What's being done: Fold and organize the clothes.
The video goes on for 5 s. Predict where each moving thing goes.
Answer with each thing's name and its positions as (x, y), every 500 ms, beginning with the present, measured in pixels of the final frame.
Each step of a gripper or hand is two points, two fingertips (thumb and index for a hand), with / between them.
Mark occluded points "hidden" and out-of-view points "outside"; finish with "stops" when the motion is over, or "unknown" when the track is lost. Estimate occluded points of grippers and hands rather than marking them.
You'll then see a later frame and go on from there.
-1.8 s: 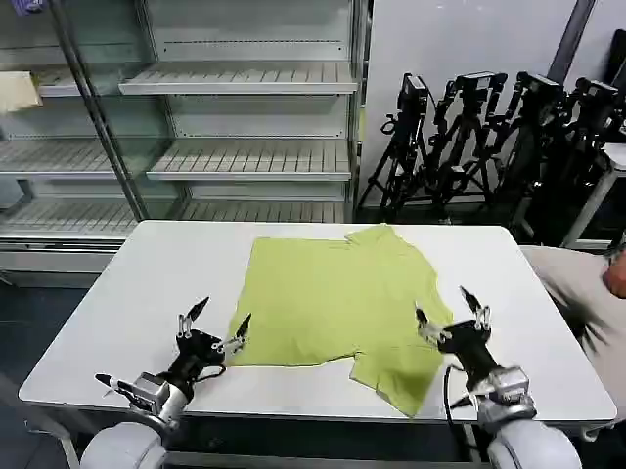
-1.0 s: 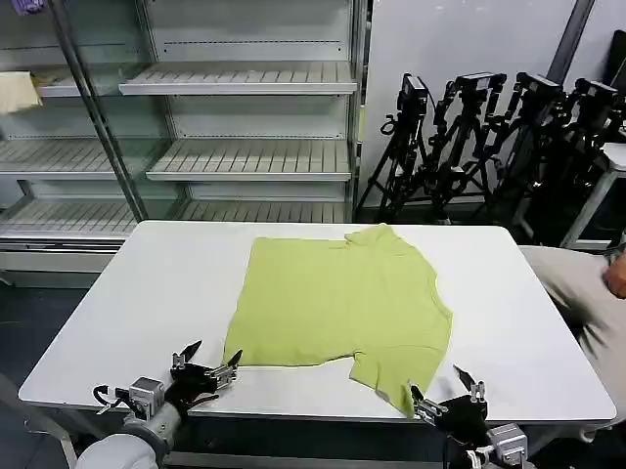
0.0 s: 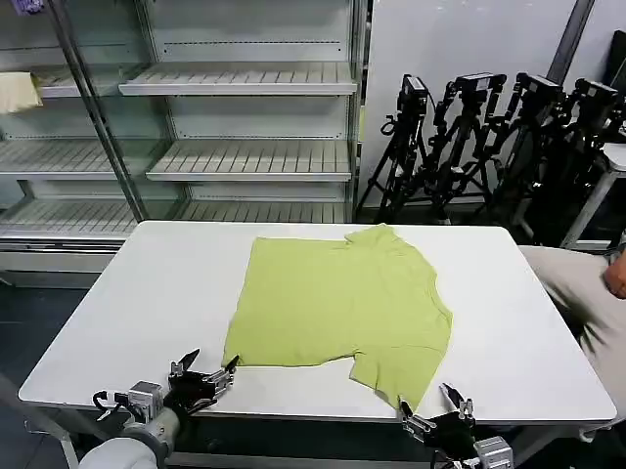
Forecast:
lime green T-shirt: (344, 307) (344, 307) (344, 307) (345, 303) (345, 293) (342, 287) (339, 281) stops
robot's left gripper: (218, 352)/(218, 352) (224, 355)/(224, 355) (234, 355)/(235, 355) (235, 328)/(236, 328) (243, 304)/(243, 304) (244, 293)/(244, 293) (241, 292)/(241, 292) (239, 290)/(239, 290) (228, 290)/(253, 291) (219, 291)/(249, 293) (214, 300)/(244, 303)
robot's right gripper: (418, 395)/(418, 395) (413, 399)/(413, 399) (410, 389)/(410, 389) (410, 345)/(410, 345) (409, 307)/(409, 307) (407, 291)/(407, 291) (404, 283)/(404, 283) (399, 278)/(399, 278) (385, 283)/(414, 274) (394, 283)/(424, 275) (410, 300)/(443, 294)

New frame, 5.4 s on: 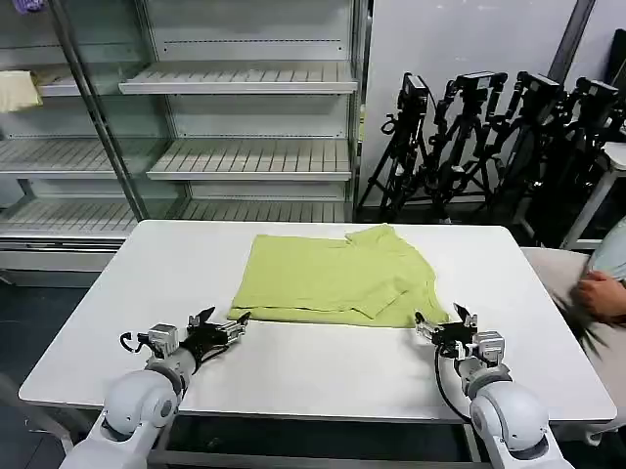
lime green T-shirt: (338, 278) (339, 279) (339, 283) (334, 301) (325, 330) (323, 338) stops
human hand: (589, 275)/(578, 284) (589, 275)/(577, 284) (589, 275)/(578, 284) (596, 282)/(589, 294) (615, 302)/(615, 319) (616, 304)/(615, 321) (615, 303)/(614, 320) (615, 303)/(613, 320) (619, 310)/(610, 321) outside outside
robot's left gripper: (229, 305)/(234, 306) (238, 310)/(238, 310) (239, 311)/(240, 311) (226, 330)/(227, 330) (195, 358)/(218, 363) (175, 365)/(214, 374) (177, 322)/(216, 332) (201, 279)/(235, 288) (212, 267)/(244, 275) (211, 268)/(240, 275) (212, 273)/(240, 279)
robot's right gripper: (432, 305)/(437, 304) (433, 316)/(433, 316) (434, 320)/(434, 320) (432, 345)/(432, 345) (420, 374)/(447, 367) (420, 371)/(460, 359) (411, 310)/(448, 300) (389, 269)/(422, 262) (384, 257)/(414, 251) (377, 262)/(405, 256) (376, 260)/(403, 256)

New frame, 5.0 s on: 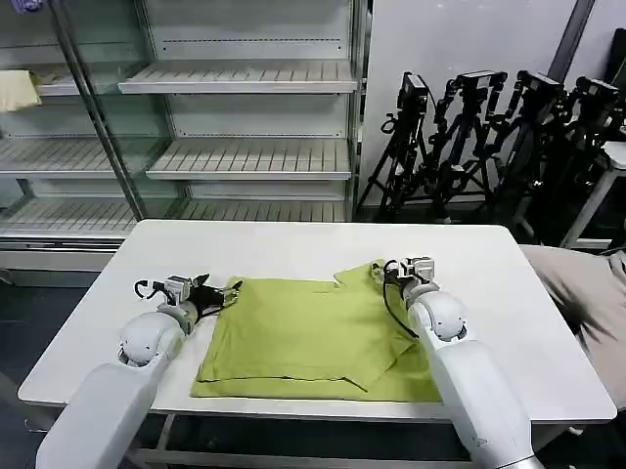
lime green T-shirt: (323, 338) (321, 335) (318, 334) (317, 334) (316, 337) (316, 344) (316, 349) stops
robot's left gripper: (212, 273)/(240, 279) (227, 278)/(228, 278) (231, 281)/(232, 282) (225, 279)/(225, 279) (222, 281)/(222, 281) (216, 296)/(217, 296) (218, 309)/(218, 309) (216, 317)/(217, 317) (216, 323)/(216, 323) (214, 326)/(214, 326) (212, 330)/(213, 330)
robot's right gripper: (376, 260)/(403, 256) (382, 264)/(382, 264) (378, 265)/(378, 265) (381, 259)/(381, 259) (388, 269)/(388, 269) (390, 288)/(390, 288) (395, 297)/(395, 297) (396, 299)/(396, 299) (398, 306)/(398, 306) (401, 307)/(401, 307) (400, 312)/(400, 312)

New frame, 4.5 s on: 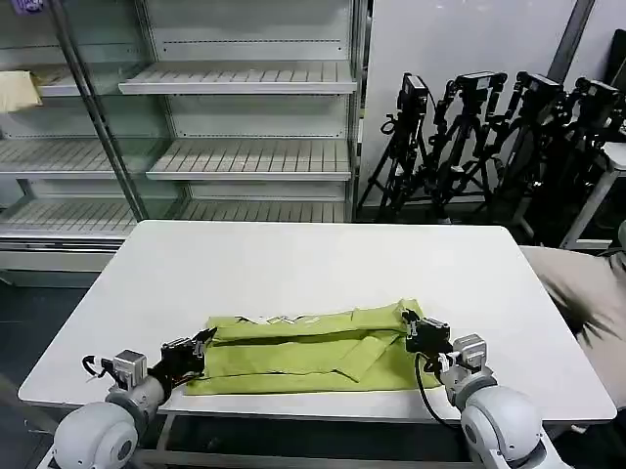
robot's left gripper: (214, 326)/(214, 326) (212, 330)/(213, 330) (215, 335)/(216, 336) (213, 335)/(213, 336) (212, 335)/(213, 335) (210, 335)/(211, 335) (197, 334)/(230, 344) (191, 333)/(227, 338) (190, 347)/(225, 346) (210, 354)/(210, 354) (215, 352)/(215, 352)
robot's right gripper: (401, 307)/(401, 307) (400, 312)/(400, 312) (402, 311)/(402, 311) (401, 312)/(401, 312) (399, 318)/(399, 318) (404, 322)/(404, 322) (389, 326)/(421, 316) (401, 319)/(434, 310) (402, 320)/(435, 311) (400, 324)/(433, 315) (400, 327)/(433, 319)

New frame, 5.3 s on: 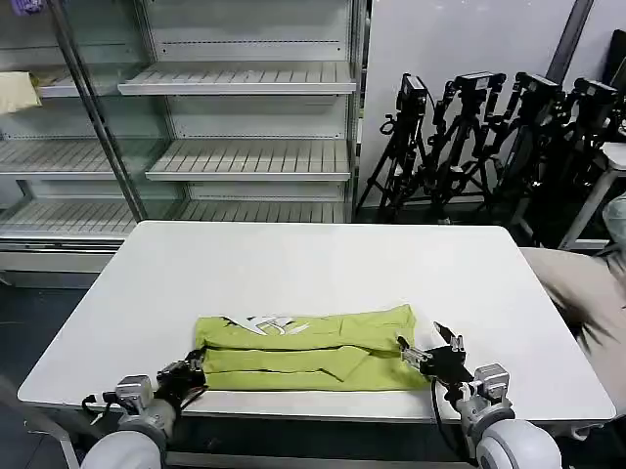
lime green T-shirt: (306, 352) (249, 350) (232, 350) (234, 351) (230, 351) (227, 351) (227, 351) (227, 351) (229, 351) (195, 344) (192, 343)
robot's left gripper: (206, 347)/(207, 347) (152, 337)/(152, 337) (115, 304)/(116, 304) (152, 303)/(153, 303) (141, 309)/(148, 311) (98, 318)/(139, 324) (99, 327)/(139, 326) (125, 334)/(126, 334) (127, 338)/(127, 338) (112, 320)/(113, 320) (89, 286)/(89, 286)

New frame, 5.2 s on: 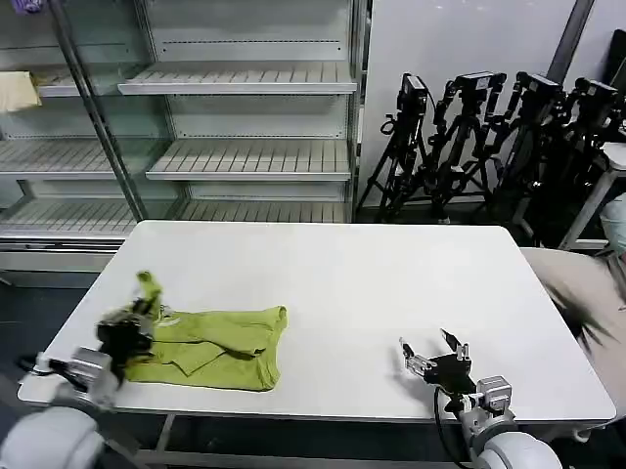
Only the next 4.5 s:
lime green T-shirt: (199, 344) (219, 345) (221, 346) (220, 347) (220, 348) (220, 347) (219, 346) (169, 324) (105, 297) (144, 320)
robot's left gripper: (133, 292)/(133, 292) (223, 312)/(223, 312) (245, 317)/(245, 317) (238, 306)/(274, 320) (184, 276)/(223, 287) (175, 324)/(182, 325) (180, 337)/(181, 337) (167, 334)/(167, 334) (62, 271)/(62, 271) (148, 296)/(149, 296)

